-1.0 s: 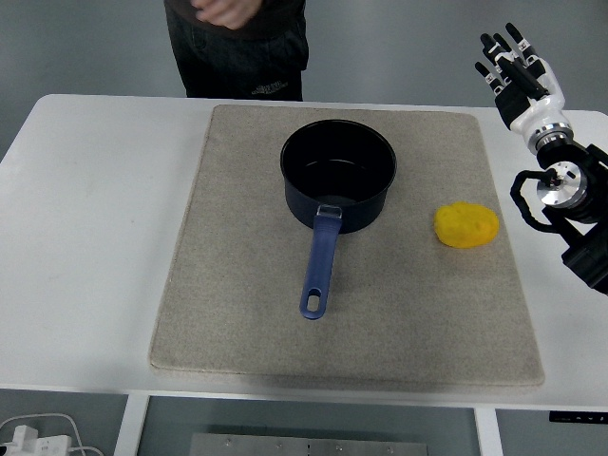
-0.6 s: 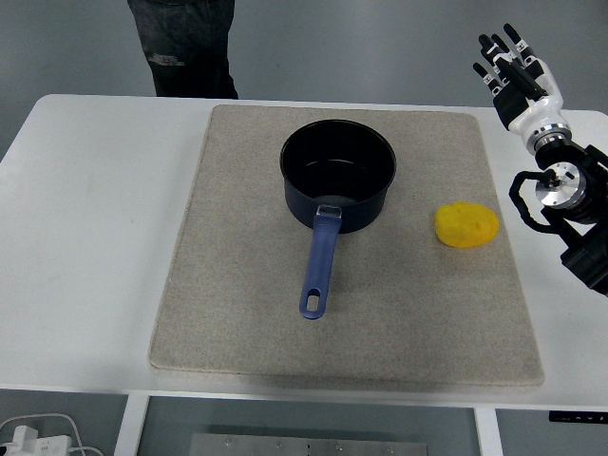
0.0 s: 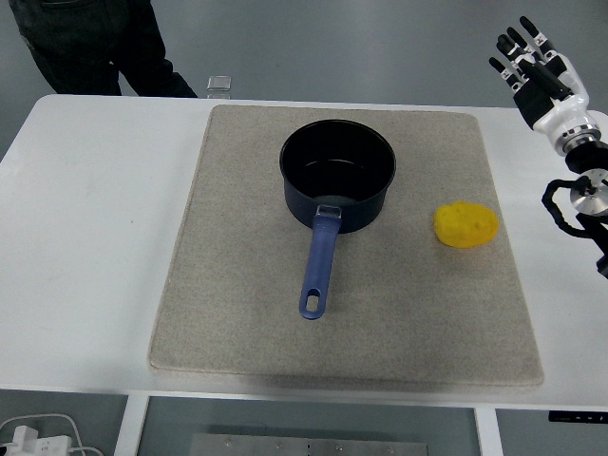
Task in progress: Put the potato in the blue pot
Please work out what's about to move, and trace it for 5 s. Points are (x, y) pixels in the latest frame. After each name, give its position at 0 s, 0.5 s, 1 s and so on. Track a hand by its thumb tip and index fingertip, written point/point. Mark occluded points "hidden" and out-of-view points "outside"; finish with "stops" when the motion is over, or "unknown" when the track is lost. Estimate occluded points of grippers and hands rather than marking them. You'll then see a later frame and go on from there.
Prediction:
black and white robot hand: (521, 62)/(523, 18) (461, 120)/(473, 64) (454, 193)/(457, 132) (462, 235)/(459, 172) (471, 245)/(467, 183) (471, 237)/(466, 185) (467, 241)/(464, 183) (463, 244)/(461, 181) (461, 243)/(459, 181) (460, 238)/(455, 187) (458, 229)/(454, 187)

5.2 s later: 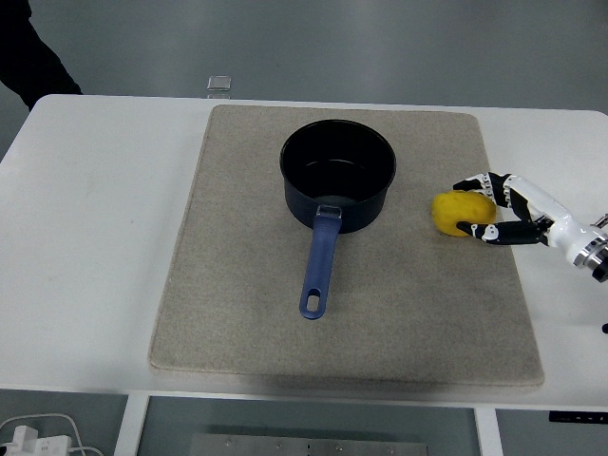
yellow potato: (464, 213) (500, 104) (435, 77) (319, 92) (310, 120) (320, 139) (325, 144) (341, 161) (356, 177) stops
black and white robot hand: (458, 225)/(454, 187) (496, 116)/(497, 72) (432, 89)/(426, 46) (315, 103)/(307, 62) (306, 130)/(298, 93) (316, 147)/(308, 112) (320, 152)/(314, 117) (342, 118)/(343, 73) (383, 82)/(386, 29) (463, 67)/(454, 26) (488, 66)/(484, 28)

